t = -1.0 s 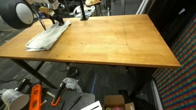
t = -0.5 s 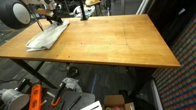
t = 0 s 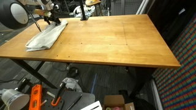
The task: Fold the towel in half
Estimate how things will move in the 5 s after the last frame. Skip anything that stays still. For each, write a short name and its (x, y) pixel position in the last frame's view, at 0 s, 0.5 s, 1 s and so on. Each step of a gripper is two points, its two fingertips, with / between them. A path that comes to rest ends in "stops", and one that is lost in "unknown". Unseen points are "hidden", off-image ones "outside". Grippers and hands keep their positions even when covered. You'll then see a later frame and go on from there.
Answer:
gripper: (58, 28)/(51, 26) (57, 27)/(51, 26) (58, 27)/(52, 25) (60, 27)/(55, 24) (62, 26)/(58, 23) (65, 25)/(61, 22) (66, 24)/(59, 23) (62, 20)/(55, 18) (60, 17)/(53, 14) (61, 17)/(53, 15) (64, 16)/(56, 15)

